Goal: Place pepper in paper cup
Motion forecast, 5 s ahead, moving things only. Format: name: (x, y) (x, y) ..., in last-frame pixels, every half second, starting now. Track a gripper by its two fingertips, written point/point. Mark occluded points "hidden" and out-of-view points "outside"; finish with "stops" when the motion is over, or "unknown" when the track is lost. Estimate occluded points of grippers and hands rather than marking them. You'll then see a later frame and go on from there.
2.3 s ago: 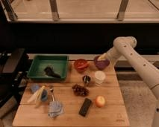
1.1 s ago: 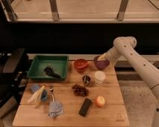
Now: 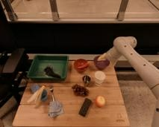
robot's right gripper: (112, 68)/(99, 60) (109, 67)/(96, 59) (104, 66)/(92, 59) (100, 65)/(89, 60) (98, 65)/(86, 60) (96, 65)/(85, 60) (94, 65)/(83, 61) (92, 65)/(82, 61) (92, 65)/(82, 60) (91, 66)/(81, 62) (91, 65)/(81, 62)

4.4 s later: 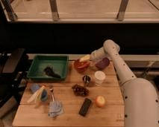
red chili pepper: (84, 66) (84, 66) (84, 66) (83, 66) (83, 65) (83, 64) (84, 62) (86, 61) (91, 62) (95, 63) (95, 63)
robot's right gripper: (91, 65)/(81, 61) (91, 65)/(81, 62) (93, 63)/(83, 60) (90, 64)/(85, 62) (88, 63)/(87, 62) (88, 61)/(87, 60) (88, 59)/(87, 58) (91, 57)/(91, 57) (97, 58)/(96, 58) (100, 59)/(99, 59) (100, 59)/(99, 59)

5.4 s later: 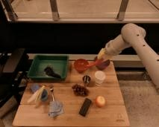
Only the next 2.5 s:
red chili pepper: (96, 63) (103, 67) (106, 69) (106, 72) (105, 74) (104, 75)
robot's right gripper: (101, 60)/(100, 59) (108, 63)/(107, 63) (111, 65)/(110, 65) (110, 68)/(109, 68) (110, 71)/(106, 70) (113, 74)/(101, 69)

